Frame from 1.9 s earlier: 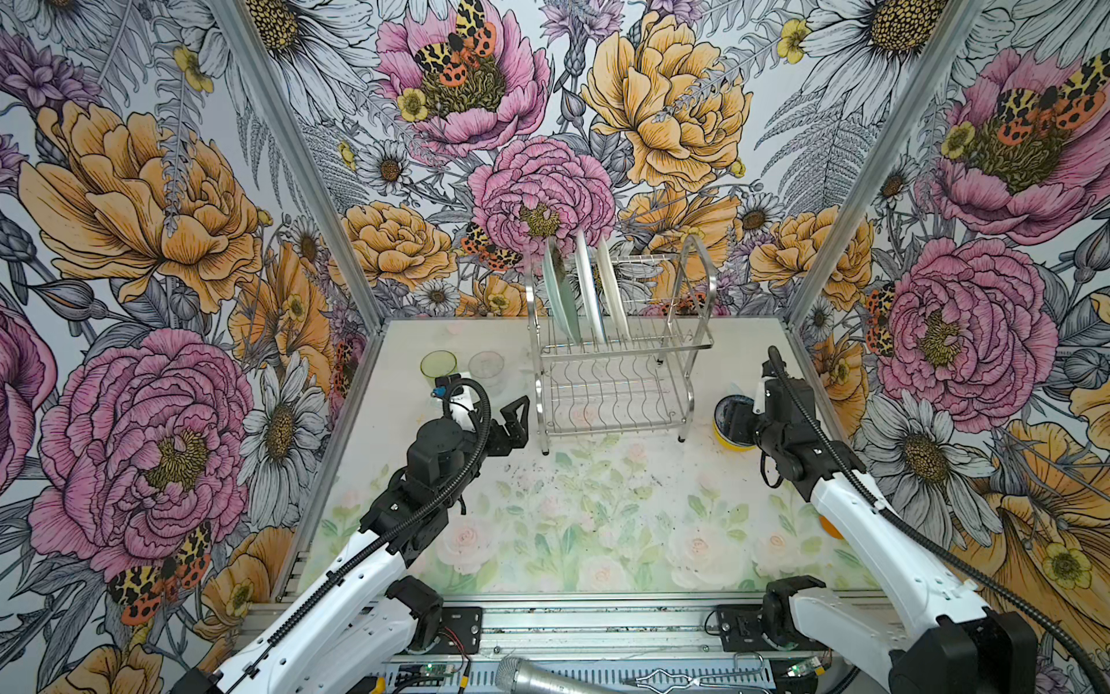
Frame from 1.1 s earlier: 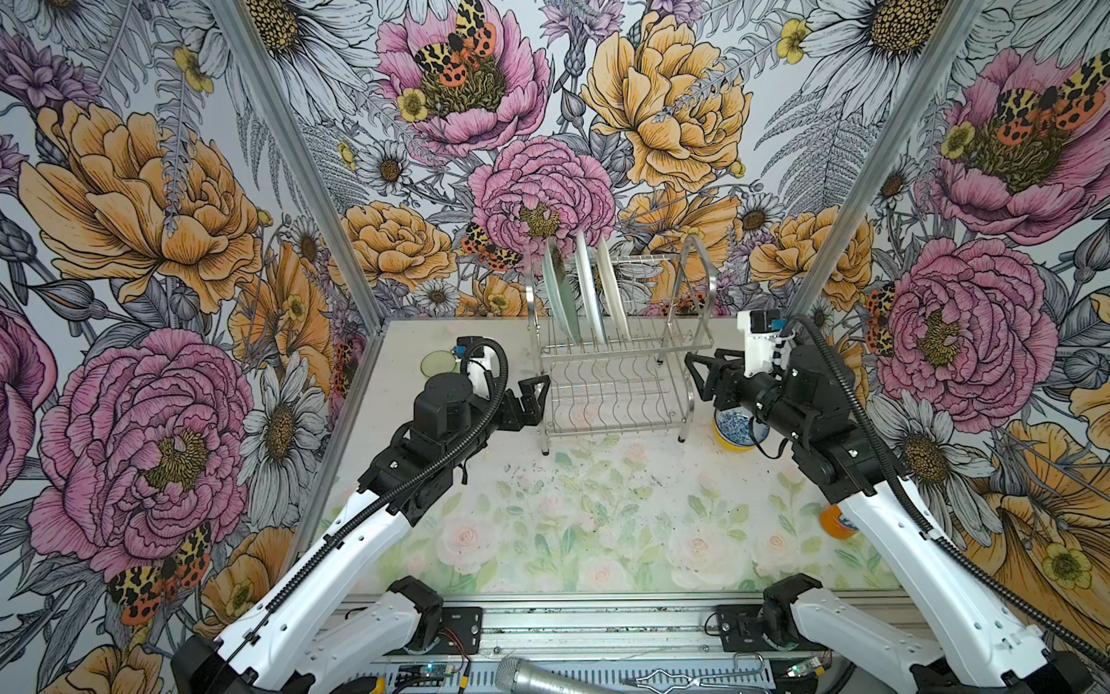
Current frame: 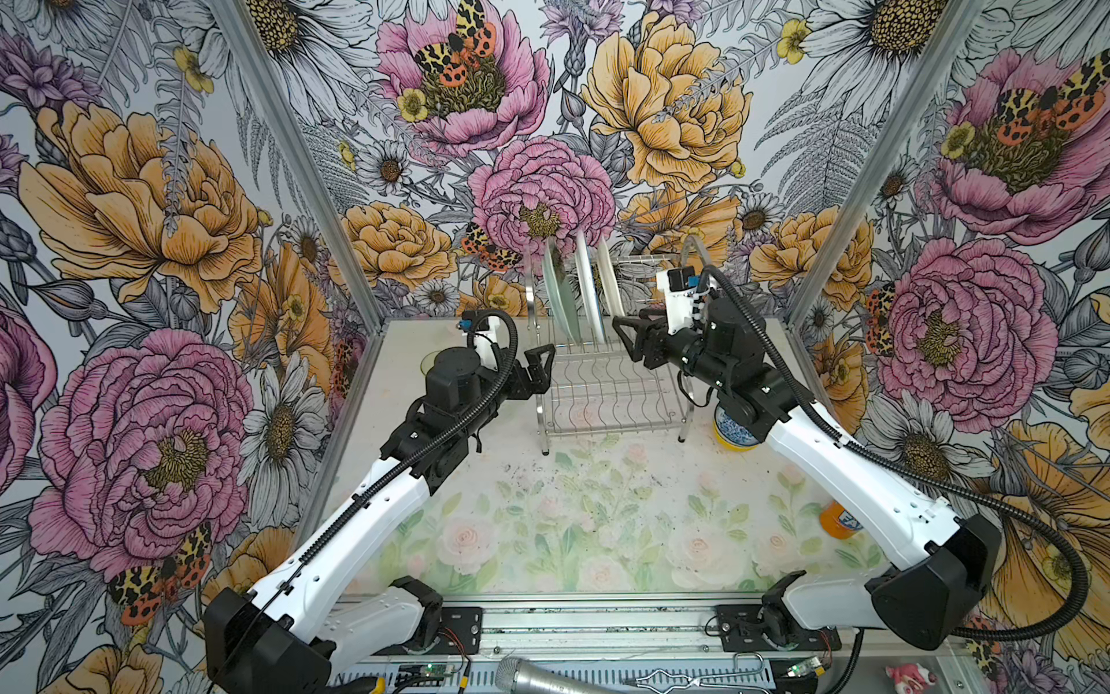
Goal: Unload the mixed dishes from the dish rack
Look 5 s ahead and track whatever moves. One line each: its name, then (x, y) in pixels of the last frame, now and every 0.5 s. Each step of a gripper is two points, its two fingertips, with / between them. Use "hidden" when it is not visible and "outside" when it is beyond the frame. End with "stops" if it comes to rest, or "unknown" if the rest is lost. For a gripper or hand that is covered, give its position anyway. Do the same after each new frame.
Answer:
cream floral plate: (612, 291) (613, 288) (616, 283) (624, 274) (627, 272) (626, 270) (624, 270) (622, 273) (621, 277) stops
robot's right gripper: (613, 322)/(639, 313) (608, 316)/(627, 311) (609, 308)/(620, 305) (618, 300)/(624, 299) (619, 299)/(625, 298) (617, 299)/(622, 297) (619, 299)/(624, 297) (619, 294)/(624, 291) (618, 290)/(623, 287) stops

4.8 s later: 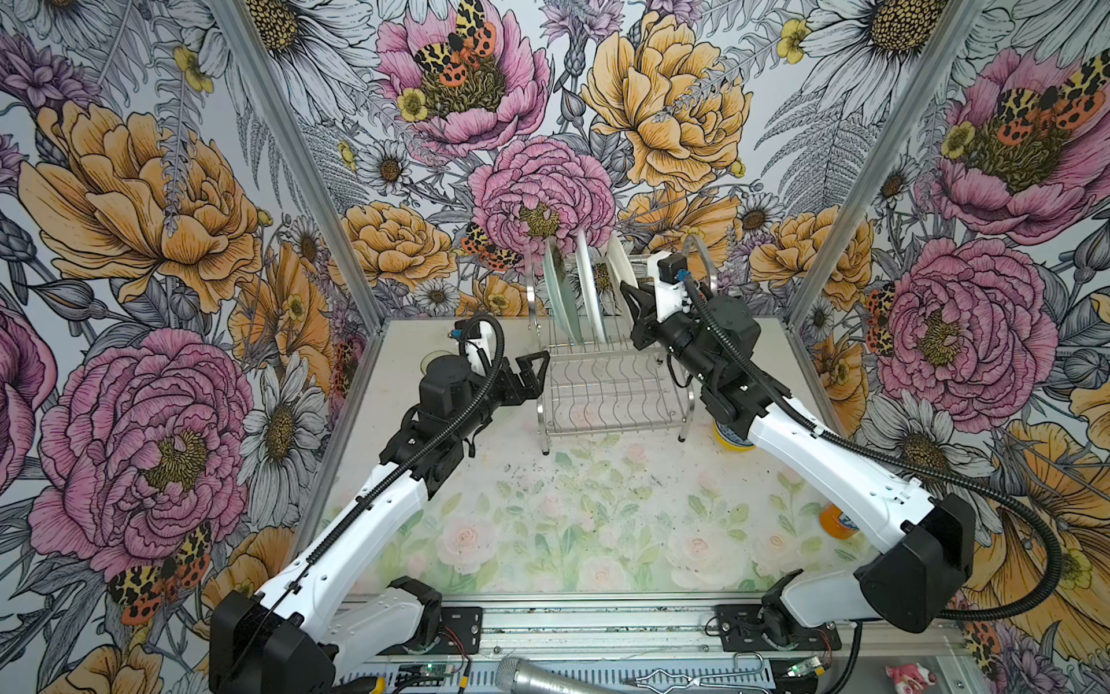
robot's left gripper: (509, 360)/(547, 355) (506, 362)/(545, 357) (506, 362)/(544, 357) (507, 363)/(545, 357) (507, 363)/(545, 357) (505, 364)/(543, 358) (504, 364)/(542, 358) (504, 364)/(542, 358) (503, 365)/(541, 358) (503, 362)/(541, 354) (504, 285)/(543, 278)
robot's right gripper: (622, 285)/(626, 283) (623, 284)/(627, 282) (626, 281)/(643, 274) (620, 300)/(645, 288) (620, 312)/(633, 305) (617, 306)/(623, 303) (616, 300)/(620, 298) (615, 298)/(619, 296) (619, 296)/(623, 294) (621, 293)/(624, 291) (627, 288)/(630, 286)

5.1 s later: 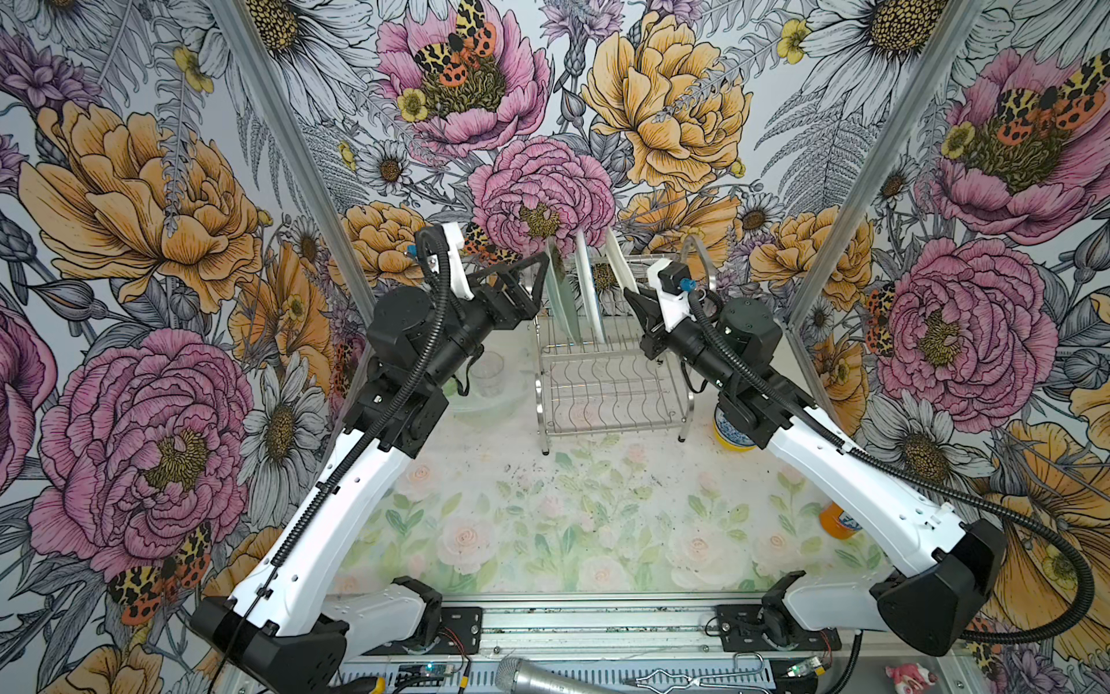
cream floral plate: (623, 278) (624, 281) (637, 281) (642, 296) (628, 331) (621, 348) (608, 368) (573, 394) (535, 401) (503, 405) (489, 409)
robot's left gripper: (508, 265)/(546, 257) (553, 259)/(590, 245) (589, 282)/(629, 271) (605, 309)/(648, 302) (582, 335)/(624, 331) (551, 346)/(591, 340) (532, 347)/(571, 338) (513, 359)/(550, 348) (481, 377)/(516, 359) (448, 398)/(476, 365) (458, 409)/(483, 373)
robot's right gripper: (626, 291)/(630, 288) (628, 296)/(631, 293) (642, 303)/(645, 300) (654, 328)/(658, 324) (643, 365)/(646, 360) (638, 380)/(640, 376) (630, 402)/(632, 397) (589, 416)/(591, 411) (547, 427)/(548, 422) (518, 420)/(520, 416) (500, 414)/(501, 410)

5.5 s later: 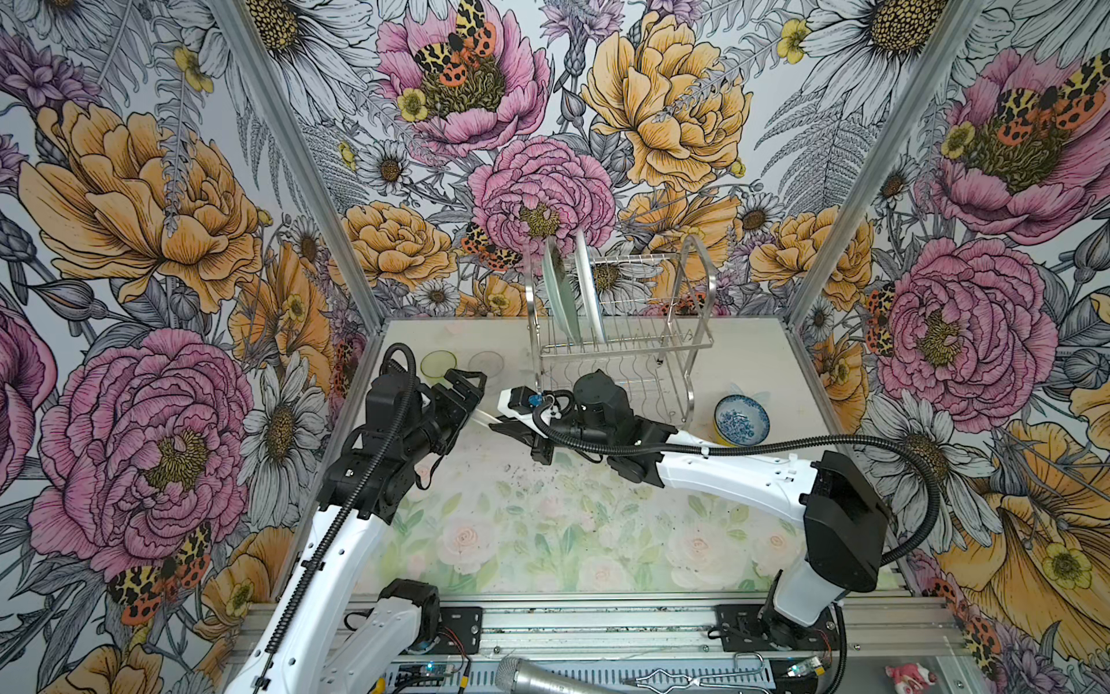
cream floral plate: (480, 415) (472, 429) (468, 435) (472, 416) (467, 422) (461, 430) (456, 434) (456, 440) (459, 428) (464, 434) (467, 436)
robot's left gripper: (461, 415)/(483, 376) (456, 424)/(468, 399) (453, 427)/(461, 410) (448, 432)/(451, 426) (448, 439)/(450, 433) (446, 448)/(448, 442) (437, 450)/(440, 444) (438, 456)/(440, 450) (441, 440)/(445, 433) (443, 461)/(455, 439) (436, 464)/(462, 430)
robot's right gripper: (491, 426)/(492, 422) (479, 439)/(480, 435) (470, 442)/(471, 438) (462, 452)/(463, 447) (465, 445)/(471, 421) (477, 449)/(489, 416) (494, 459)/(517, 407) (507, 458)/(532, 408) (515, 449)/(543, 401) (528, 451)/(557, 405) (537, 443)/(570, 400)

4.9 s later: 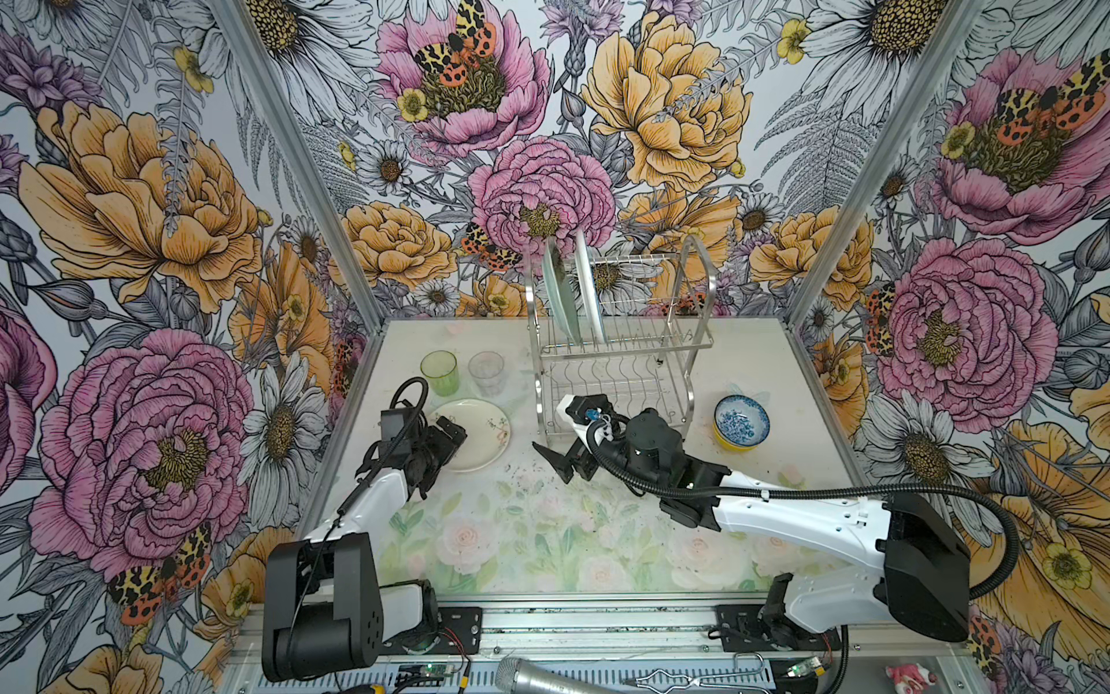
robot's left gripper: (438, 465)/(463, 430) (423, 455)/(453, 422) (430, 434)/(462, 405) (435, 408)/(470, 385) stops
robot's right gripper: (535, 444)/(567, 401) (553, 428)/(589, 388) (577, 383)/(620, 355) (587, 329)/(622, 314) (584, 314)/(612, 303) (581, 312)/(599, 305) (592, 304)/(597, 303) stops

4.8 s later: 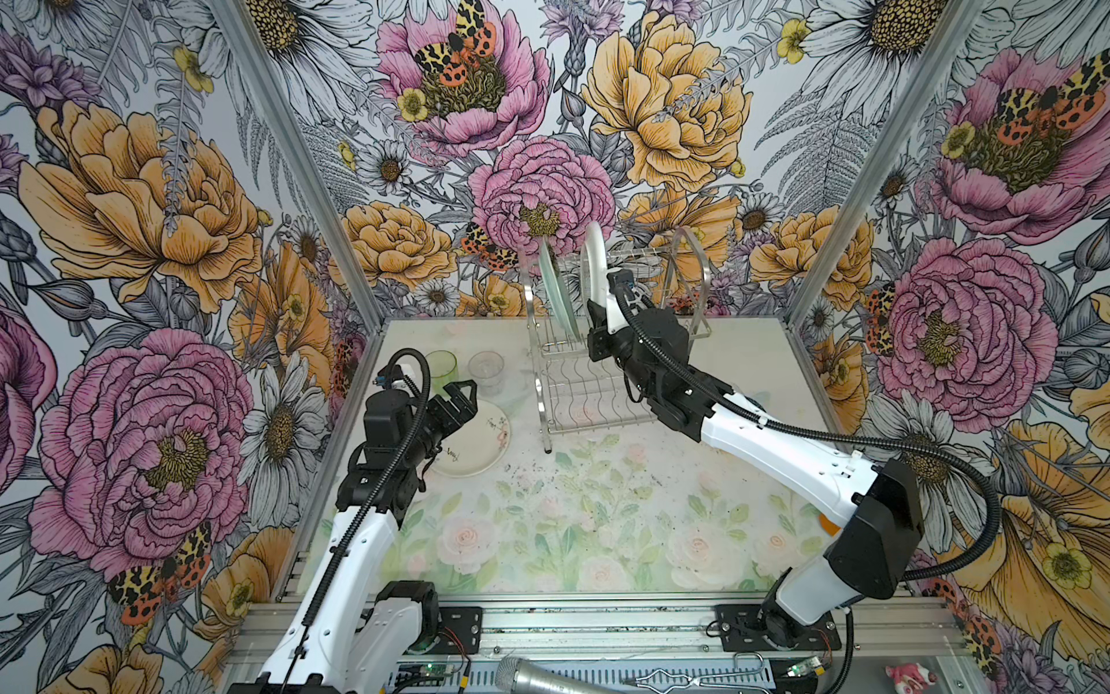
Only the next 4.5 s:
white plate: (595, 278) (597, 276) (596, 265) (599, 258) (607, 253) (614, 263) (632, 278) (646, 299) (635, 319) (619, 341)
robot's left gripper: (442, 407)/(474, 384) (442, 407)/(474, 384) (442, 407)/(474, 384) (443, 407)/(476, 385) (445, 408)/(478, 385) (448, 408)/(481, 386) (458, 411)/(490, 390) stops
robot's right gripper: (591, 302)/(597, 300) (592, 301)/(597, 299) (592, 292)/(597, 290) (593, 291)/(599, 289) (608, 288)/(614, 286) (612, 304)/(618, 301) (632, 318)/(637, 315) (647, 342)/(652, 339) (639, 361)/(644, 357) (629, 381)/(633, 377)

